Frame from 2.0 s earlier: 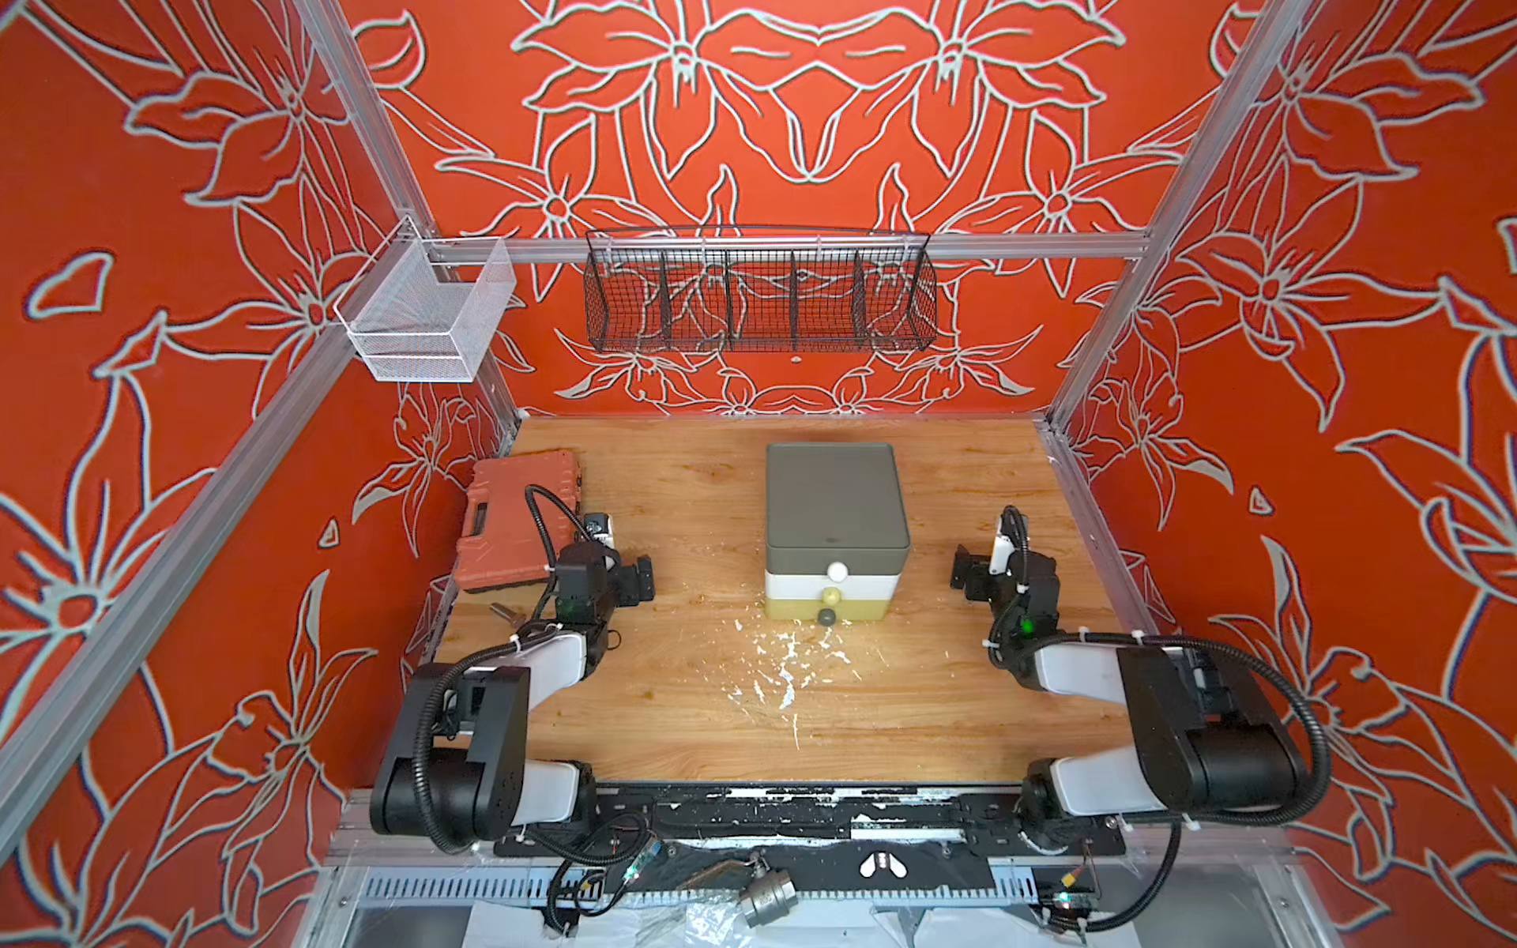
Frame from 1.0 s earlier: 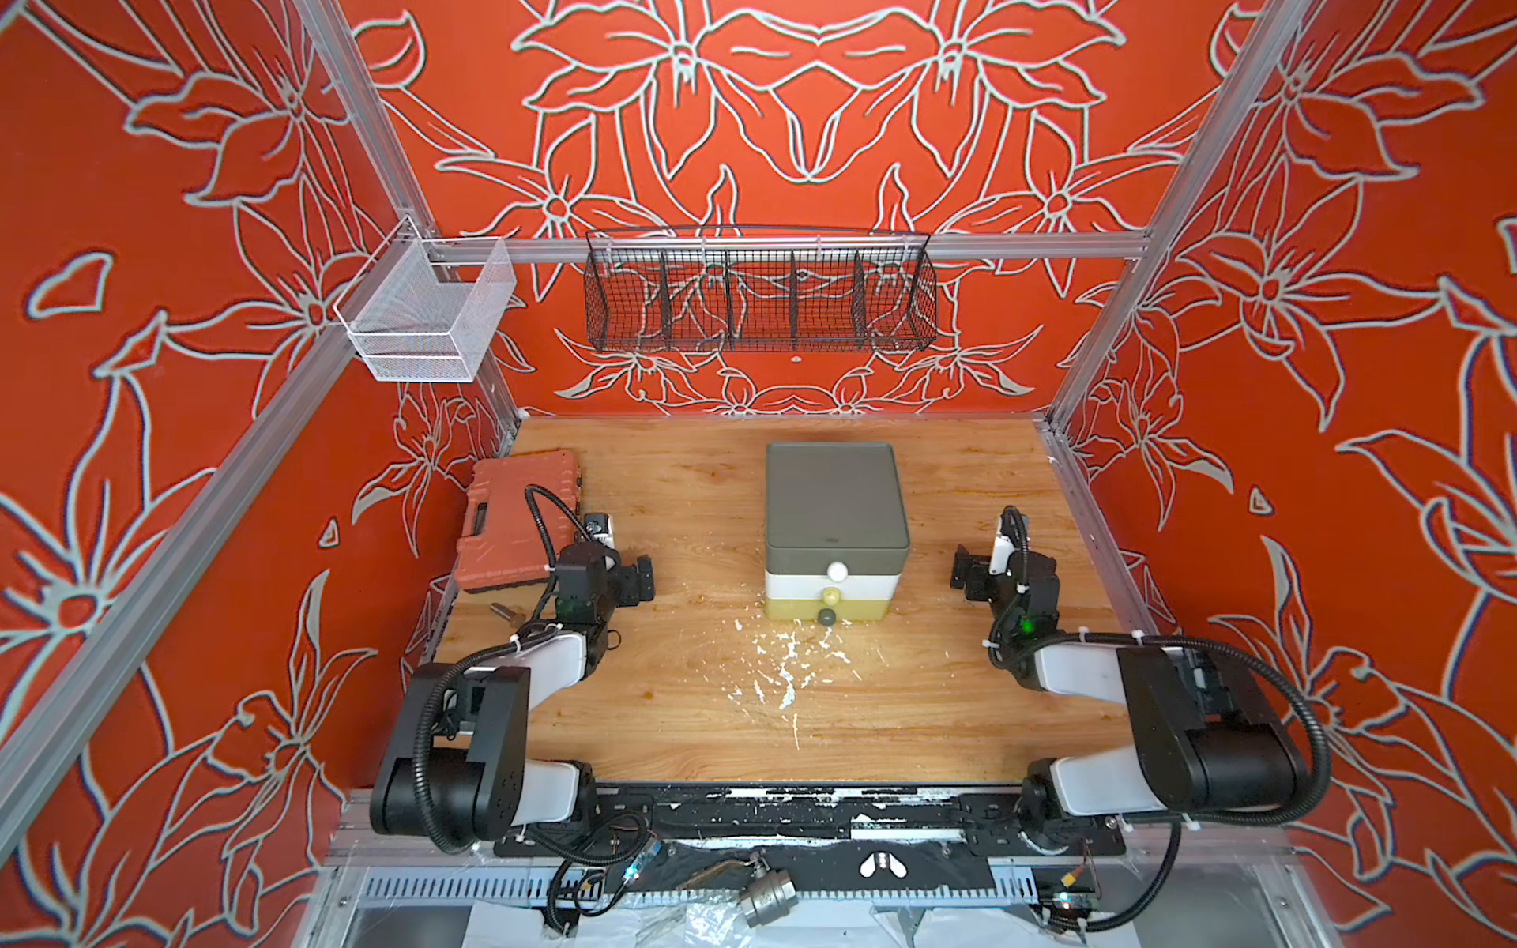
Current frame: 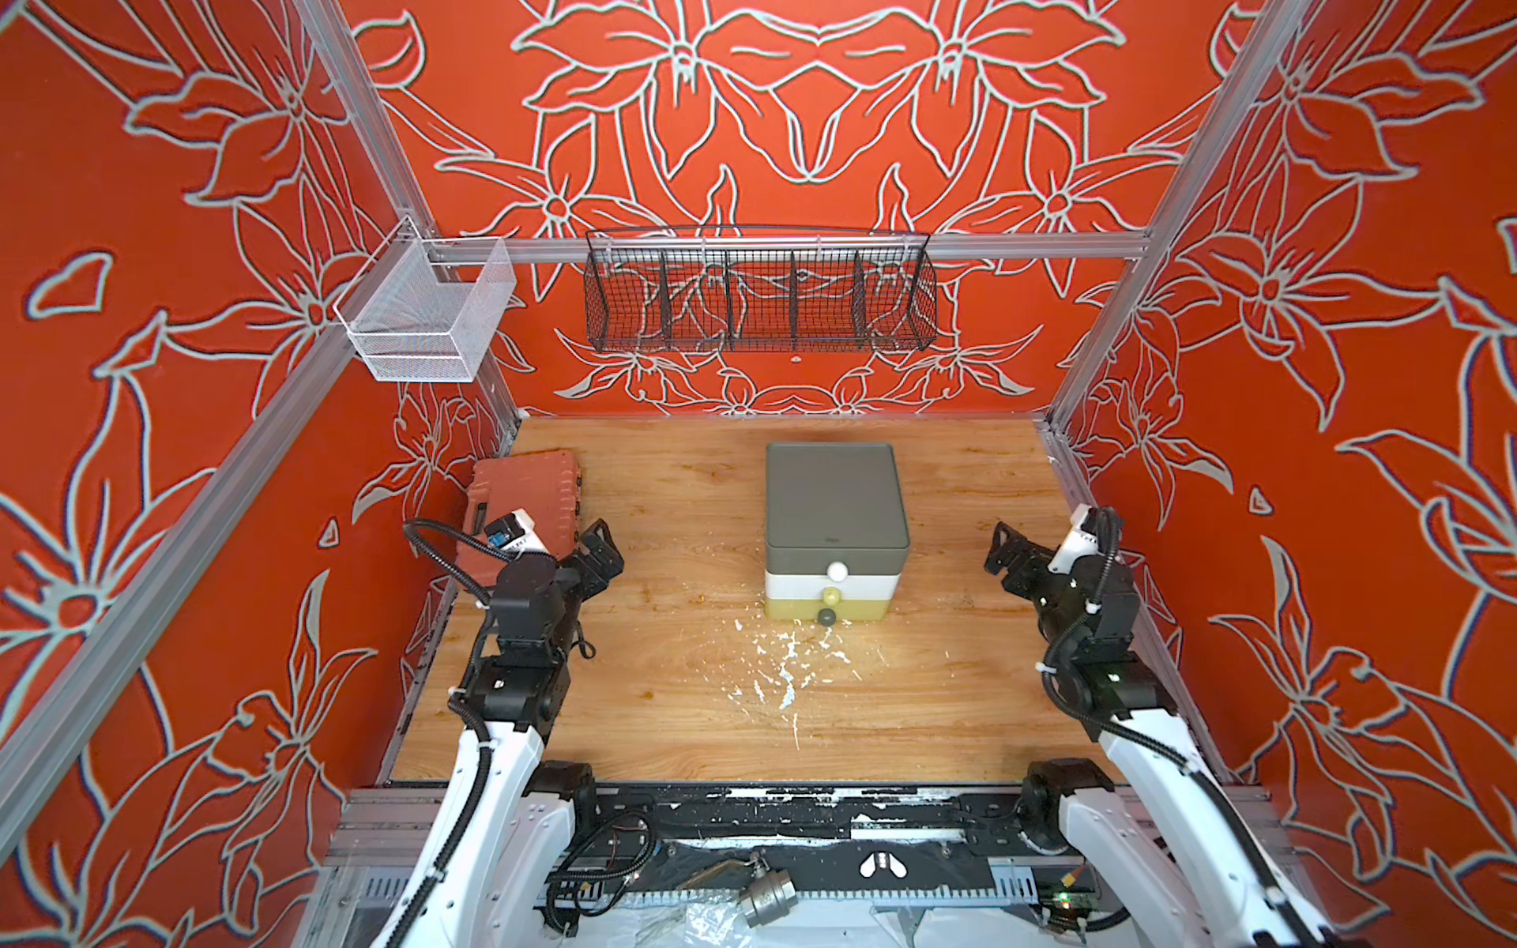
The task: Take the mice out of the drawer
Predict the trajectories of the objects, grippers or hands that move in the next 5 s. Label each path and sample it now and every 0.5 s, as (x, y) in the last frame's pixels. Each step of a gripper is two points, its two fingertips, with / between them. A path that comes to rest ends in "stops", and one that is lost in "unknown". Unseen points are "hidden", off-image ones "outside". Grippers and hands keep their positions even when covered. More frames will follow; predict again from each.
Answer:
small three-tier drawer cabinet: (834, 529) (834, 529) (834, 529) (834, 529) (834, 529) (834, 529) (815, 532) (790, 541) (781, 545) (780, 545) (749, 545)
olive drawer with white knob: (834, 517) (834, 517) (834, 517) (834, 517) (834, 517) (834, 517) (817, 520) (794, 529) (786, 531) (785, 531) (758, 529)
left gripper: (621, 564)/(602, 521) (708, 560)/(719, 525) (776, 523)/(793, 492) (801, 493)/(823, 465) (796, 478)/(822, 452) (773, 473)/(795, 447) (747, 483)/(767, 457) (719, 524)/(736, 486) (721, 507)/(745, 485) (716, 498)/(744, 481) (678, 517)/(709, 505)
right gripper: (986, 566)/(1000, 524) (954, 594)/(939, 557) (905, 609)/(879, 577) (886, 598)/(860, 565) (885, 591)/(859, 559) (888, 575)/(866, 545) (878, 550)/(854, 526) (842, 509)/(821, 489) (870, 546)/(845, 521) (856, 564)/(830, 540) (823, 529)/(799, 512)

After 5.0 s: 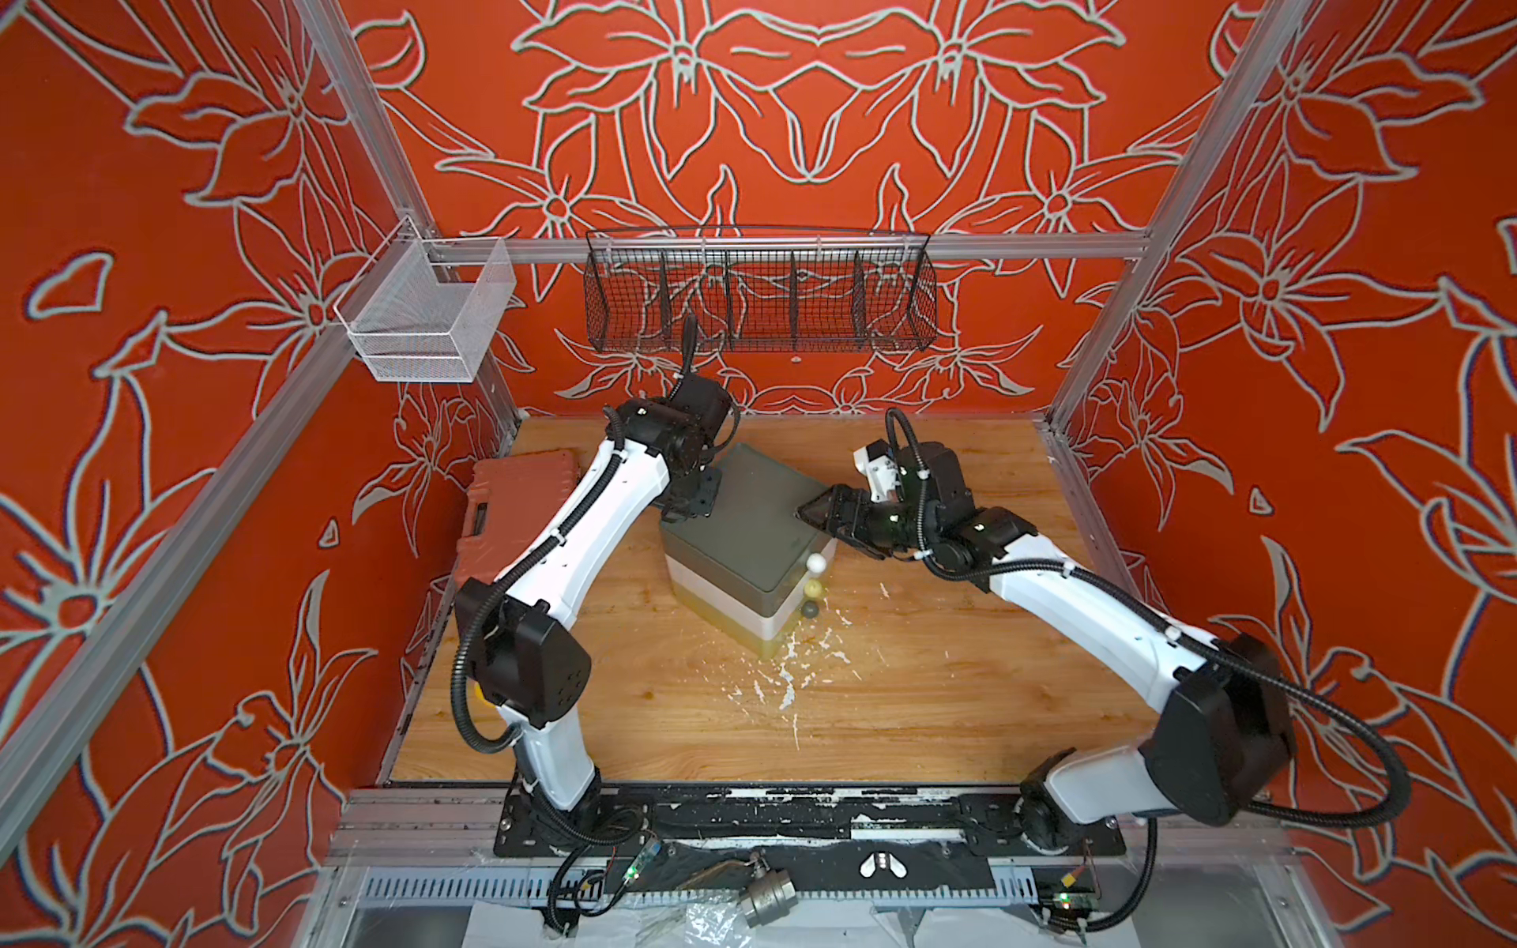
olive drawer with white knob: (758, 529) (751, 526) (753, 526) (754, 526) (754, 526) (760, 528) (799, 540) (828, 548) stops
left gripper: (678, 517)/(709, 505) (666, 533)/(694, 524) (662, 535)/(692, 526) (661, 536)/(692, 526) (661, 536)/(692, 526) (664, 536)/(694, 526) (664, 536)/(695, 526) (666, 536)/(698, 526) (668, 536)/(701, 526) (697, 529)/(711, 500) (713, 535)/(724, 504)
right gripper: (823, 529)/(799, 512) (830, 502)/(806, 483) (836, 540)/(824, 519) (828, 547)/(819, 526) (818, 550)/(813, 535) (822, 552)/(820, 540) (861, 561)/(859, 549) (899, 571)/(895, 555) (925, 582)/(912, 557) (880, 550)/(862, 528) (835, 587)/(816, 570)

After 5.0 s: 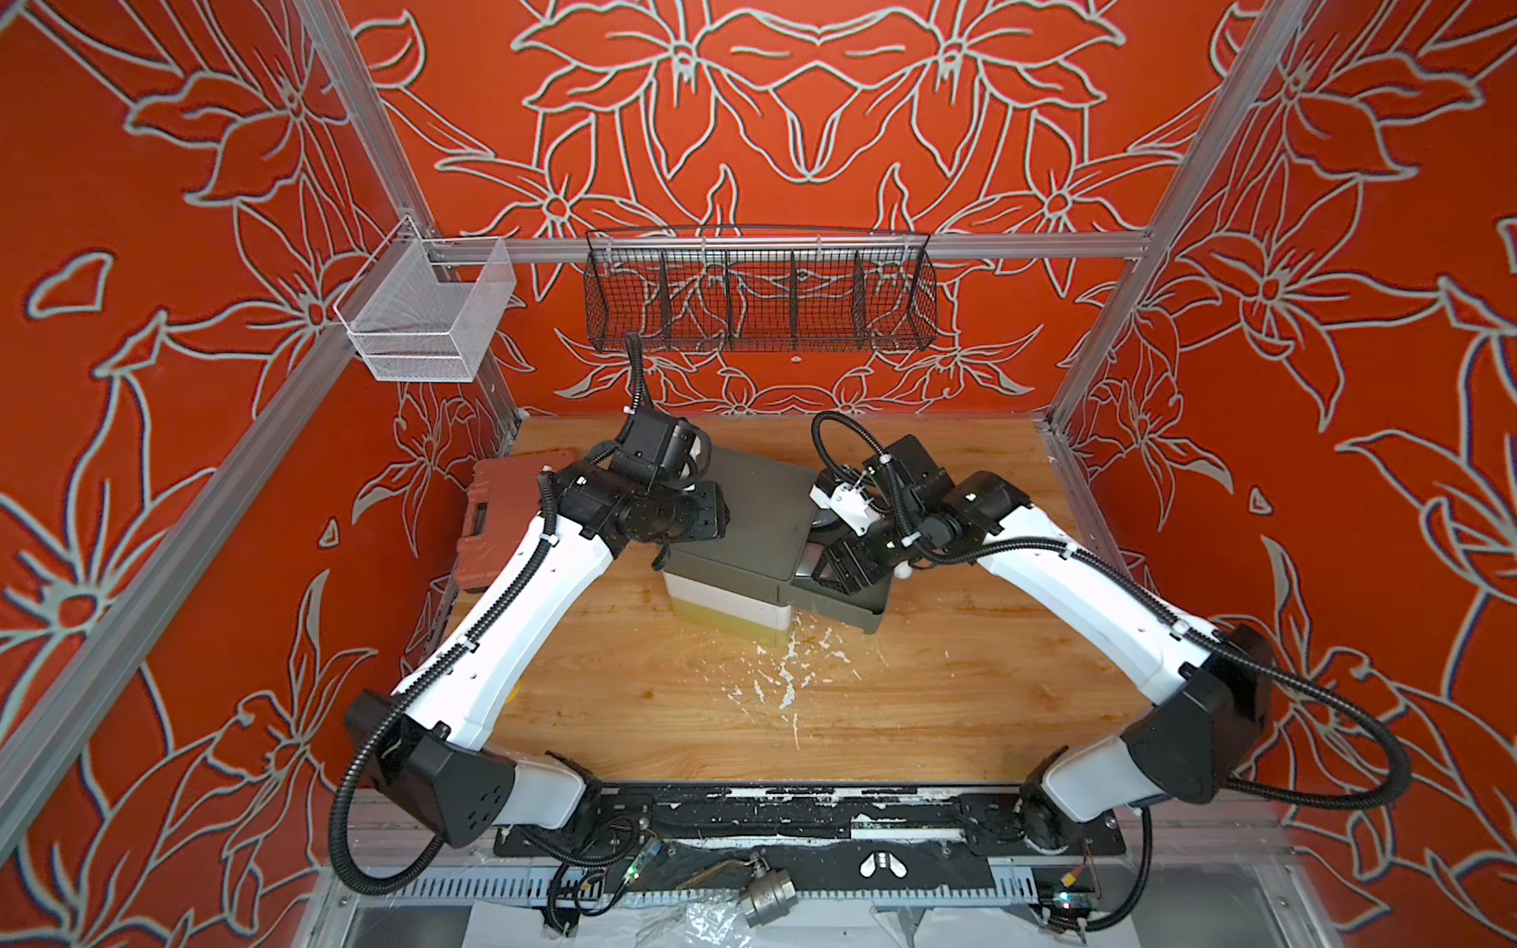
right gripper: (832, 590)/(813, 574) (822, 590)/(802, 569) (829, 583)/(813, 554) (813, 581)/(807, 550) (805, 581)/(808, 548) (801, 577)/(808, 544) (796, 572)/(806, 539) (801, 567)/(813, 536) (817, 568)/(824, 535) stops

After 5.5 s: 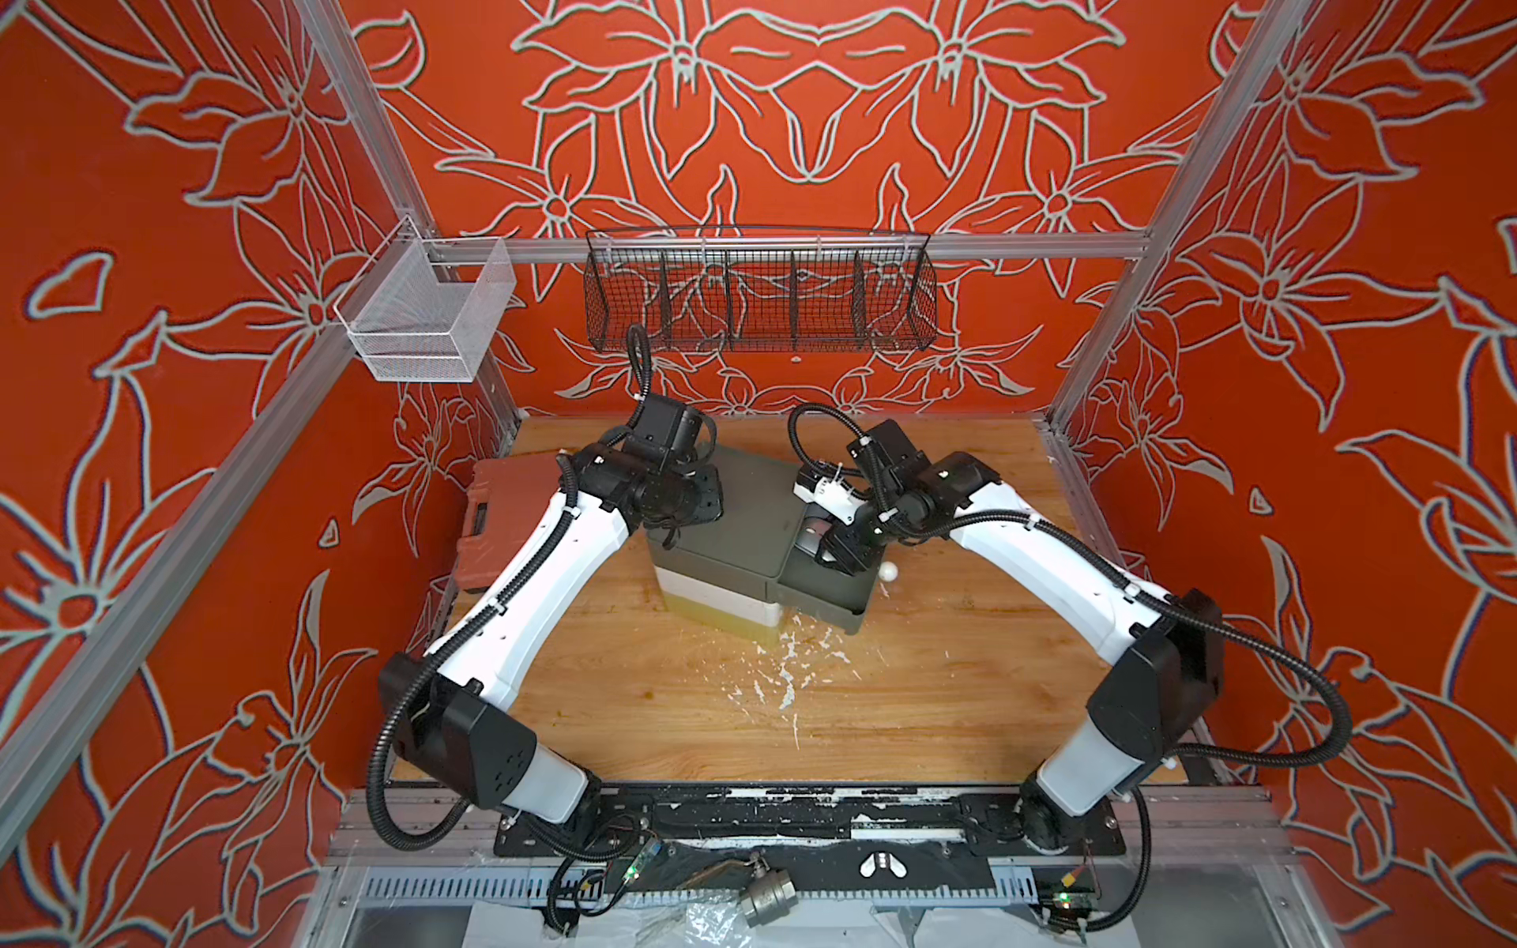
pink computer mouse: (820, 540) (839, 529) (889, 502) (943, 507) (948, 522) (938, 524) stops
left gripper: (709, 521)/(718, 491) (709, 521)/(718, 491) (723, 524)/(732, 493) (748, 531)/(757, 500) (755, 537)/(765, 504) (753, 537)/(762, 504) (747, 534)/(757, 501) (726, 550)/(736, 512) stops
right gripper: (820, 559)/(832, 529) (834, 547)/(849, 517) (879, 517)/(884, 483) (927, 515)/(937, 488) (931, 527)/(953, 513) (924, 523)/(950, 512) (922, 517)/(946, 499) (949, 498)/(938, 477) (879, 518)/(862, 499) (835, 522)/(822, 503) (822, 519)/(813, 500)

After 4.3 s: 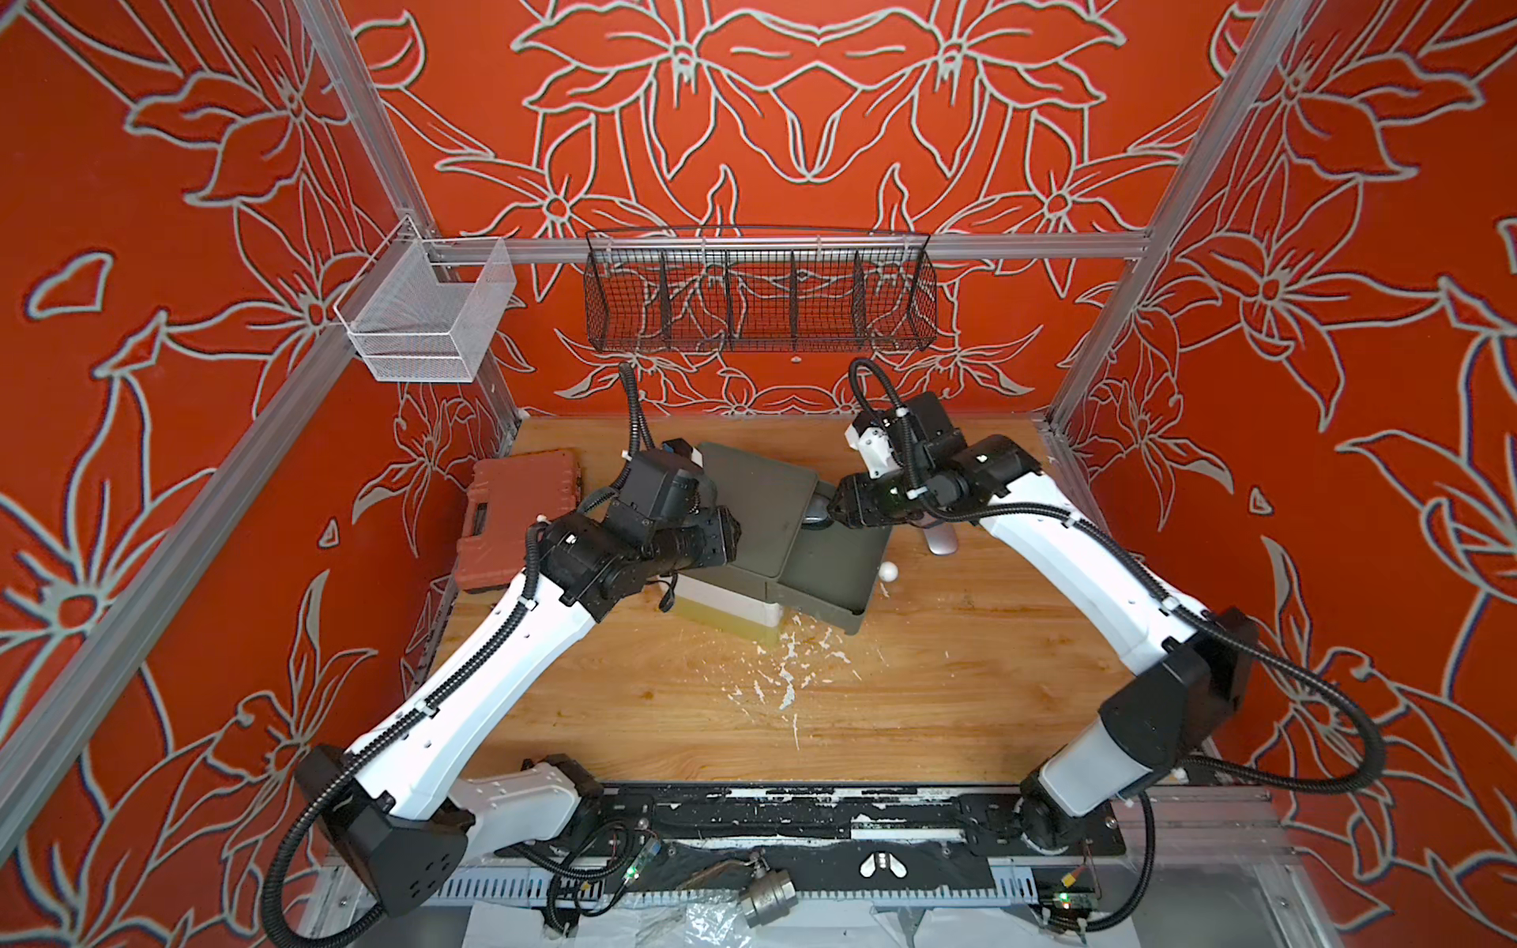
dark gray computer mouse: (806, 507) (806, 509) (807, 511) (811, 512) (817, 515) (818, 518) (828, 533) stops
right gripper: (841, 524)/(827, 505) (827, 520)/(816, 501) (821, 519)/(812, 500) (834, 525)/(826, 503) (825, 518)/(817, 499) (820, 514)/(811, 498) (839, 528)/(830, 510) (832, 544)/(834, 520) (818, 553)/(833, 523) stops

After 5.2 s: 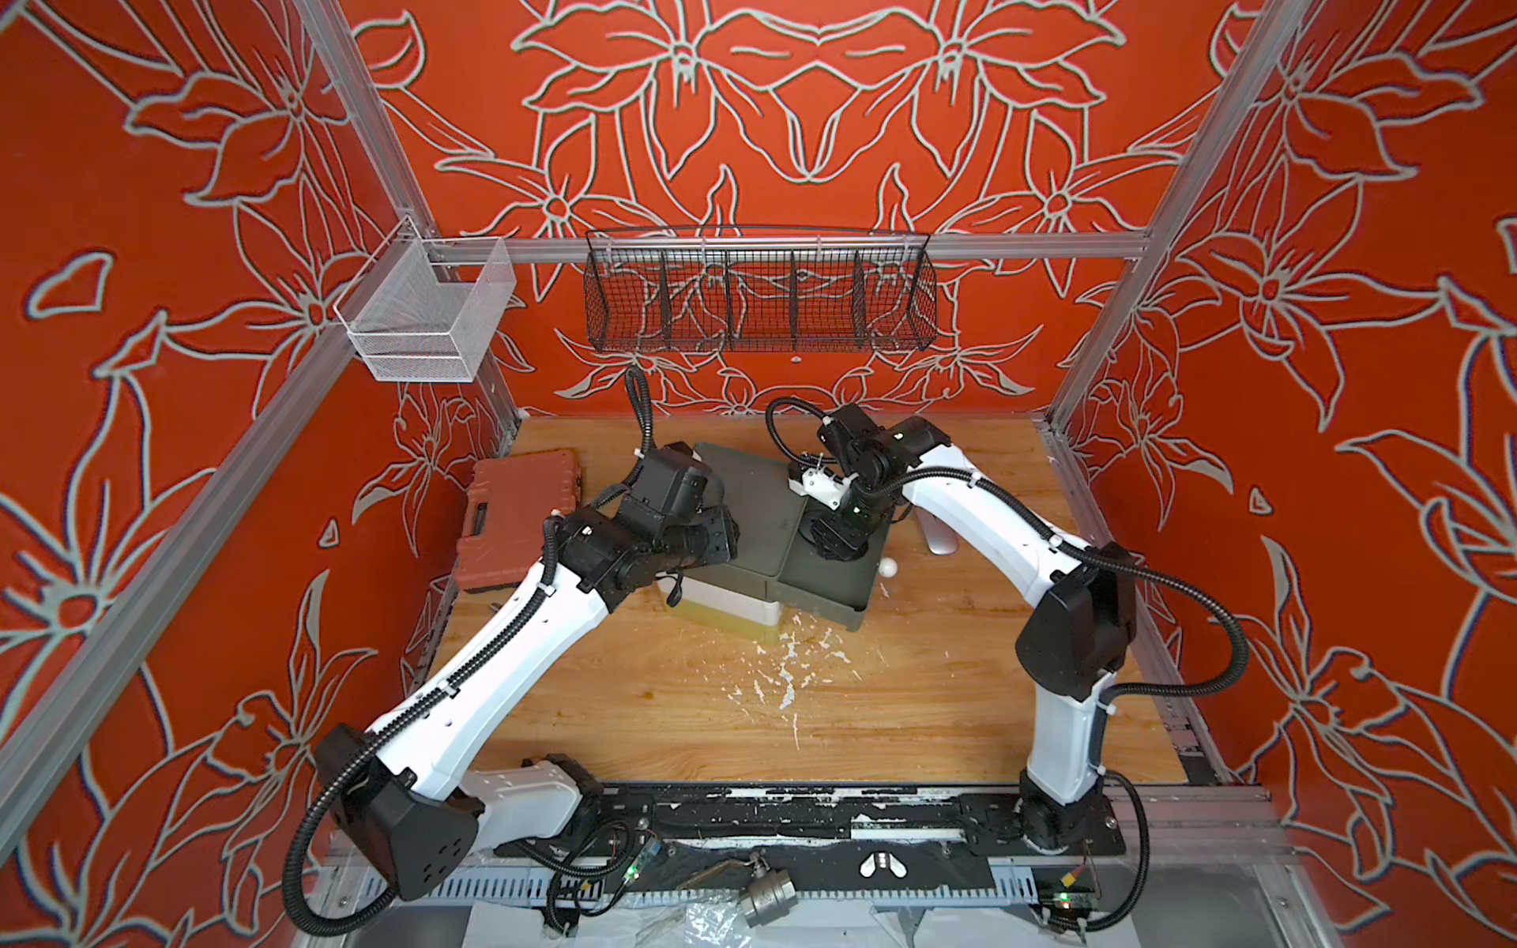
dark gray computer mouse: (834, 531) (841, 521) (874, 495) (928, 478) (923, 500) (911, 518) (904, 529) stops
left gripper: (725, 562)/(735, 524) (725, 560)/(735, 522) (731, 547)/(740, 509) (756, 537)/(766, 501) (784, 542)/(795, 504) (782, 545)/(794, 507) (776, 545)/(788, 507) (773, 541)/(785, 503) (760, 528)/(770, 490) (699, 514)/(709, 476) (711, 506)/(719, 476)
right gripper: (820, 547)/(841, 517) (829, 537)/(850, 508) (862, 512)/(883, 483) (914, 491)/(938, 467) (911, 510)/(935, 493) (899, 526)/(922, 511) (894, 534)/(918, 522) (892, 536)/(919, 524) (915, 532)/(924, 506) (936, 545)/(941, 512) (924, 559)/(929, 528)

